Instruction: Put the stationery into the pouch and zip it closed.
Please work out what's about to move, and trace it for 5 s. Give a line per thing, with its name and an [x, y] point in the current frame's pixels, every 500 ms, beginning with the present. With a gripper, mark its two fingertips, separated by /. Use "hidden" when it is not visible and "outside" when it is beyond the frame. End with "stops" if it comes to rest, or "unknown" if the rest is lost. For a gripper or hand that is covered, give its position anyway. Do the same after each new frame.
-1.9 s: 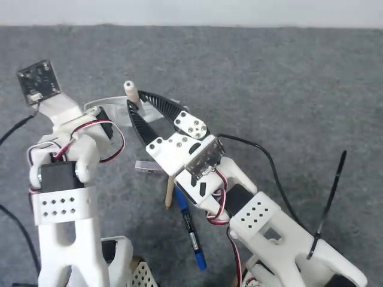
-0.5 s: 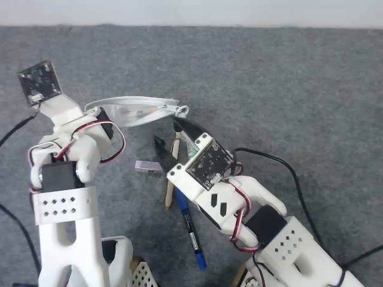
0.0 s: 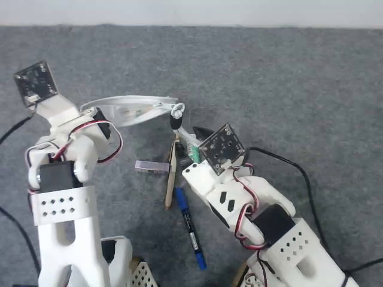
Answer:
translucent zipper pouch: [127, 111] [120, 109] stops
pale pink pen: [126, 113] [118, 111] stops
green and white glue stick: [193, 155] [193, 155] [193, 155] [193, 155] [195, 158] [198, 162] [202, 166] [206, 163] [204, 169] [199, 166] [190, 160]
left gripper: [83, 118]/[87, 121] [75, 120]/[78, 123] stops
right gripper: [175, 142]/[193, 127] [184, 141]/[203, 129] [184, 146]/[204, 135] [184, 150]/[203, 141] [186, 153]/[204, 146] [190, 155]/[205, 149] [193, 157]/[206, 153] [197, 154]/[209, 150] [193, 158]/[206, 154] [188, 156]/[203, 151] [179, 151]/[195, 144]

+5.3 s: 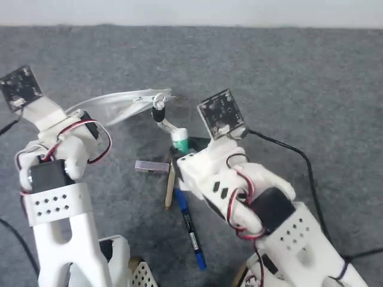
translucent zipper pouch: [119, 109] [119, 109] [121, 110] [125, 112] [127, 112] [129, 112] [130, 112] [130, 112] [129, 112] [125, 114] [116, 114]
pale pink pen: [117, 110] [117, 110] [120, 111] [125, 112] [128, 112] [128, 112] [129, 112] [129, 112] [129, 112] [125, 113] [117, 113]
green and white glue stick: [183, 159] [156, 147] [140, 129] [138, 111] [138, 106] [134, 107] [131, 107] [127, 109] [124, 111] [122, 112] [114, 112]
left gripper: [73, 120]/[77, 123] [73, 120]/[77, 123] [76, 119]/[80, 122] [82, 118]/[86, 121] [85, 118]/[88, 121] [86, 118]/[89, 121] [87, 118]/[90, 121] [86, 118]/[90, 121] [86, 118]/[89, 121] [82, 119]/[85, 122] [74, 120]/[77, 123]
right gripper: [172, 148]/[188, 139] [145, 135]/[162, 125] [128, 119]/[148, 106] [127, 103]/[151, 90] [129, 100]/[152, 87] [129, 104]/[148, 90] [128, 108]/[143, 93] [139, 108]/[154, 92] [153, 106]/[169, 91] [162, 127]/[179, 115] [175, 157]/[192, 146]

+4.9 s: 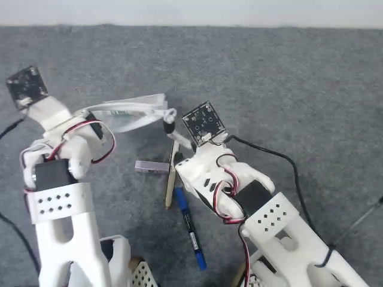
translucent zipper pouch: [121, 114] [97, 114] [94, 114] [91, 114] [89, 114] [89, 114] [89, 114] [89, 114] [89, 114] [89, 114] [103, 110]
pale pink pen: [121, 113] [97, 114] [94, 114] [91, 115] [89, 115] [89, 115] [89, 115] [89, 115] [89, 115] [89, 115] [104, 111]
green and white glue stick: [120, 111] [92, 114] [89, 114] [85, 115] [83, 115] [83, 115] [83, 115] [83, 115] [83, 115] [83, 115] [88, 112]
beige pen: [172, 172] [172, 172] [172, 172] [172, 172] [173, 172] [179, 172] [183, 173] [187, 176] [190, 178] [190, 181] [193, 181]
blue and black marker: [190, 228] [190, 228] [190, 228] [190, 228] [191, 229] [193, 231] [195, 233] [197, 234] stops
left gripper: [78, 120]/[81, 123] [57, 124]/[61, 127] [55, 124]/[58, 127] [52, 125]/[56, 128] [50, 126]/[54, 129] [50, 126]/[54, 129] [50, 126]/[54, 129] [50, 126]/[54, 129] [50, 126]/[54, 129] [50, 126]/[54, 129] [65, 121]/[68, 124]
right gripper: [176, 154]/[193, 143] [171, 170]/[190, 160] [169, 166]/[187, 157] [167, 162]/[184, 155] [167, 160]/[183, 154] [174, 159]/[186, 154] [179, 158]/[189, 154] [182, 157]/[191, 154] [184, 157]/[192, 154] [185, 157]/[192, 155] [186, 152]/[193, 150]

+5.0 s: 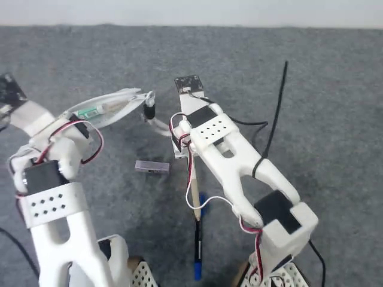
translucent zipper pouch: [103, 110] [114, 108] [115, 108] [115, 108] [115, 108] [115, 108] [115, 109] [116, 109] [116, 109] [116, 112] [117, 116]
pale pink pen: [104, 111] [115, 109] [116, 109] [116, 109] [116, 109] [116, 109] [116, 109] [116, 109] [116, 109] hidden hidden
green and white glue stick: [88, 112] [100, 111] [101, 111] [101, 111] [101, 111] [101, 111] [101, 111] [101, 111] [101, 111] [101, 113] [102, 115]
beige pen: [193, 181] [197, 179] [201, 179] [194, 161] [179, 138] [160, 101] [141, 78] [138, 71] [134, 68] [131, 75] [130, 88]
left gripper: [65, 121]/[68, 124] [76, 120]/[80, 123] stops
right gripper: [186, 152]/[193, 150] [189, 148]/[196, 146] [193, 146]/[200, 143] [185, 126]/[195, 123] [169, 102]/[183, 98] [153, 66]/[168, 62] [135, 41]/[150, 38] [131, 40]/[147, 35] [128, 42]/[143, 37] [123, 52]/[136, 47] [119, 69]/[130, 64]

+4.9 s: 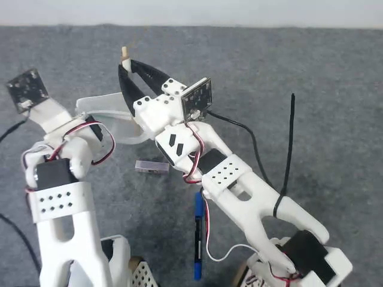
beige pen: [130, 85] [128, 99] [130, 108] [130, 109] [133, 112] [129, 114] [126, 114] [126, 114] [126, 112] stops
right gripper: [119, 65]/[130, 60] [117, 86]/[130, 81] [123, 103]/[133, 96] [128, 105]/[136, 98] [129, 108]/[142, 96] [126, 115]/[142, 97] [126, 120]/[137, 107] [130, 123]/[133, 120] [127, 116]/[130, 113] [133, 110]/[137, 107] [151, 109]/[154, 106]

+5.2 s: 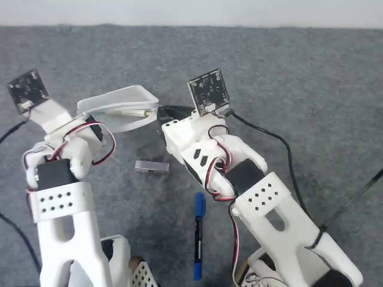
blue and black marker: [199, 236] [199, 236] [199, 236] [199, 236] [199, 236] [198, 236] [204, 239] [207, 237] [209, 233] [202, 219] [191, 203]
right gripper: [157, 109]/[160, 106] [158, 114]/[162, 111] [164, 136]/[169, 133] [179, 168]/[188, 163] [190, 199]/[204, 193] [191, 207]/[206, 201] [193, 207]/[204, 202] [193, 202]/[203, 198] [193, 197]/[203, 193] [187, 184]/[198, 179] [178, 169]/[190, 164]

